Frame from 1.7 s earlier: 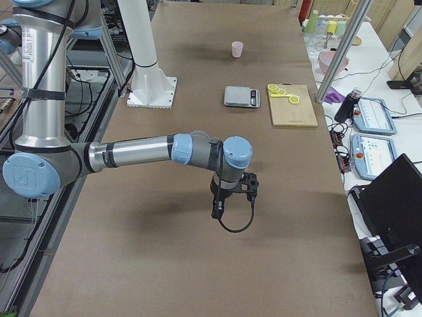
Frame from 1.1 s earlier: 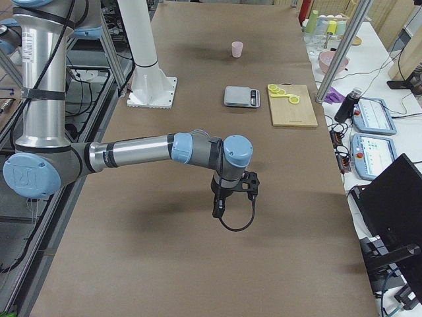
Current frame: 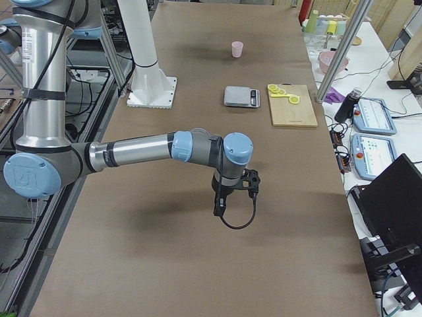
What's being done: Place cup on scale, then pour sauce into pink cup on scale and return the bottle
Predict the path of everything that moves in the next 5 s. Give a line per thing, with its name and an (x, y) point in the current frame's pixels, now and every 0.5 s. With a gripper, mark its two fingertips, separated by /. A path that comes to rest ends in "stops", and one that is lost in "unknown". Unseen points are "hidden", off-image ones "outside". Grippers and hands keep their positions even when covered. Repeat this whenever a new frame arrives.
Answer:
robot's left gripper: outside/(231, 1) outside/(232, 1) outside/(232, 1) outside/(232, 1) outside/(233, 0) outside (241, 3)/(243, 8) (240, 23)/(243, 29) (238, 34)/(241, 40) (236, 39)/(238, 46) (235, 43)/(236, 47)

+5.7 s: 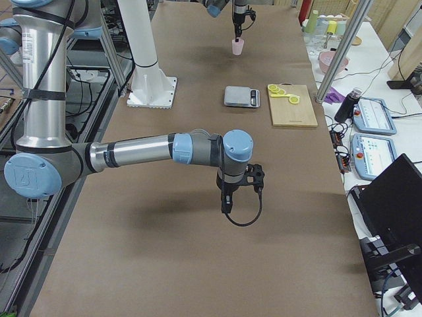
pink cup: (237, 47) (240, 52) (241, 62) (240, 74) (240, 85) stops
robot's left gripper: (237, 43)/(237, 43) (242, 42)/(242, 43) (238, 63)/(238, 63) (240, 75)/(240, 76) (237, 82)/(237, 82) (236, 83)/(236, 83) (234, 81)/(238, 84) (233, 68)/(242, 74) (234, 51)/(242, 57) (238, 34)/(244, 41) (239, 23)/(241, 31)
robot's right gripper: (224, 187)/(225, 210) (224, 187)/(225, 209) (226, 186)/(227, 209) (228, 183)/(229, 206) (229, 182)/(230, 204) (229, 181)/(230, 204) (229, 179)/(230, 202) (233, 165)/(236, 187) (241, 146)/(247, 167) (240, 142)/(246, 163) (229, 147)/(234, 167)

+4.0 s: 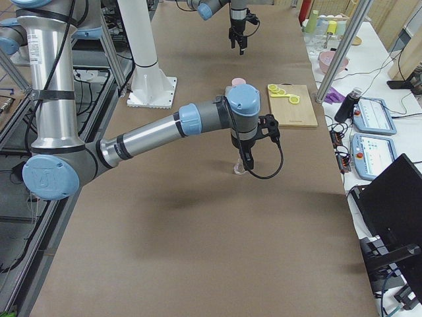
robot's left gripper: (235, 49)/(242, 55) (238, 33)/(243, 39) (239, 23)/(241, 31) stops
robot's right gripper: (241, 145)/(248, 166) (239, 142)/(245, 163) (228, 149)/(233, 168) (222, 159)/(228, 177) (222, 162)/(229, 179) (229, 158)/(235, 175) (230, 155)/(236, 171) (234, 156)/(240, 172) (238, 154)/(244, 169) (240, 153)/(246, 168) (242, 156)/(247, 169)

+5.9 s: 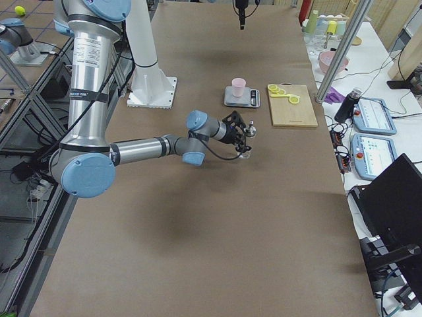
clear glass bottle with metal spout: (247, 142) (254, 106) (250, 99) (247, 98) (248, 97) (249, 95) (250, 94) (250, 93) (251, 91) stops
robot's right gripper: (248, 127)/(254, 135) (254, 107)/(261, 111) (245, 97)/(251, 97) (245, 101)/(251, 97) (247, 104)/(253, 99) (247, 103)/(252, 96) (249, 96)/(255, 87) (251, 96)/(256, 86) (252, 97)/(257, 86) (253, 95)/(257, 83) (254, 94)/(257, 82)

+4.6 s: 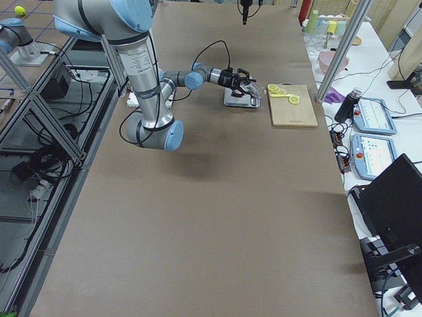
clear glass bottle with metal spout: (252, 90) (252, 88) (252, 89) (252, 91) (252, 92) (254, 97) (257, 102) (259, 107) (260, 117) (260, 128) (261, 138)
robot's right gripper: (253, 94)/(257, 83) (254, 94)/(257, 82) (254, 95)/(257, 83) (254, 93)/(257, 82) (252, 95)/(256, 84) (250, 96)/(255, 88) (252, 101)/(259, 98) (258, 109)/(264, 111) (262, 113)/(266, 120) (262, 127)/(265, 135) (262, 136)/(264, 145)

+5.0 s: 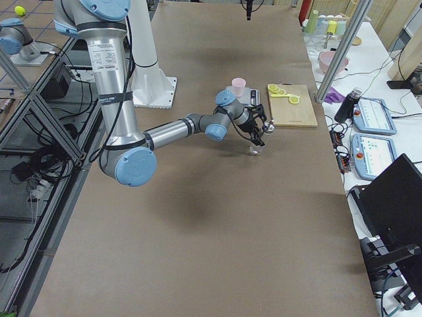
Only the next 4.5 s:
robot's left gripper: (250, 12)/(249, 21) (250, 12)/(249, 21) (250, 12)/(249, 21) (250, 11)/(249, 21) (249, 11)/(248, 21) (249, 10)/(248, 19) outside/(248, 7) outside stops
robot's right gripper: (261, 136)/(264, 145) (261, 138)/(264, 148) (259, 135)/(262, 148) (245, 131)/(248, 144) (234, 129)/(237, 144) (235, 150)/(240, 168) (232, 175)/(234, 195) (237, 190)/(234, 213) (237, 191)/(234, 214) (230, 184)/(227, 207)

